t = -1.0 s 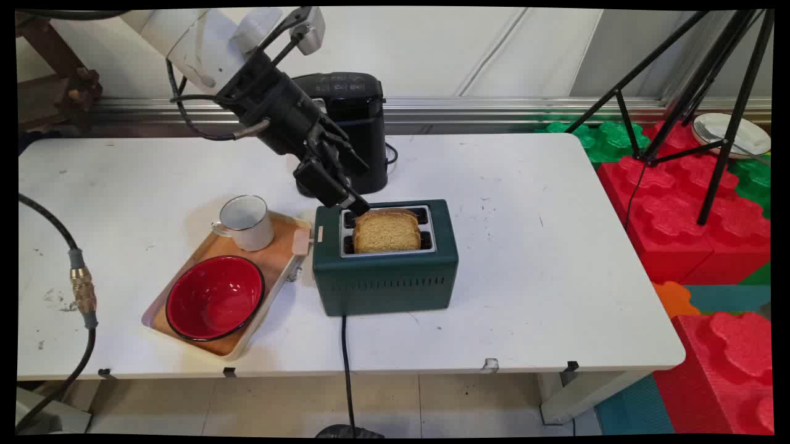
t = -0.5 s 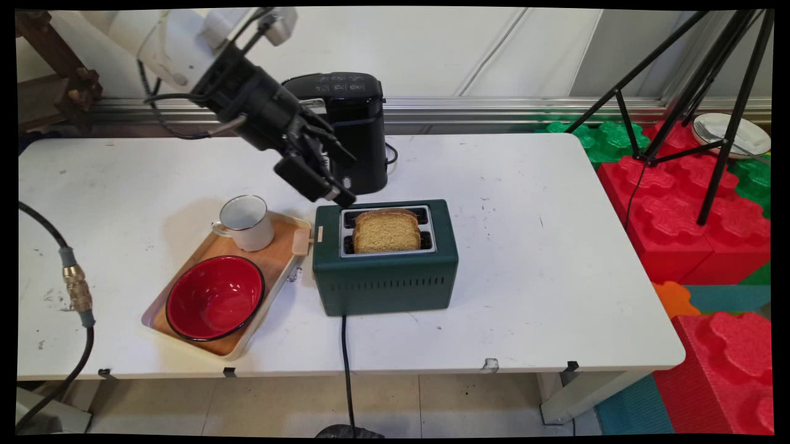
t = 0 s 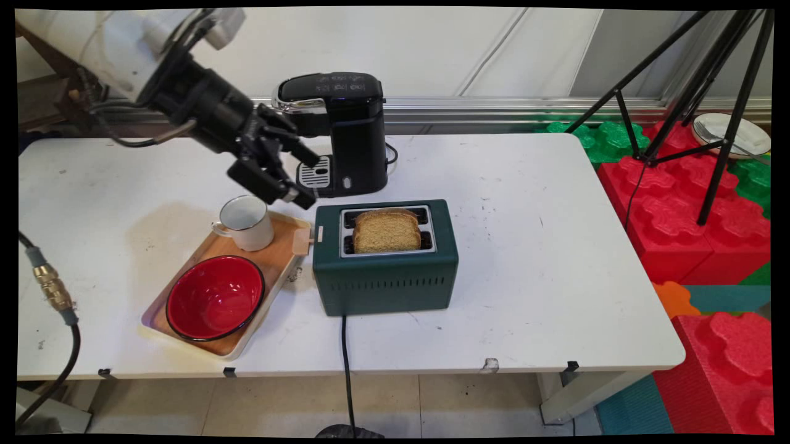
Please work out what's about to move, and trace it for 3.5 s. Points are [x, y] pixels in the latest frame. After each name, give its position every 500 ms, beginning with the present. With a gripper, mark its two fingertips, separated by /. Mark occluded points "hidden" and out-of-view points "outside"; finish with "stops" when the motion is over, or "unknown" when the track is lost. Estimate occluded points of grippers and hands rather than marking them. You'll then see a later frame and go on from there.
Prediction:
black robot gripper: [309, 202]/[316, 162] [282, 214]/[290, 172] [275, 218]/[281, 192] [279, 220]/[284, 211] [287, 227]/[292, 221] [296, 233]/[301, 228] [304, 243]/[308, 237] [305, 251]/[309, 246]

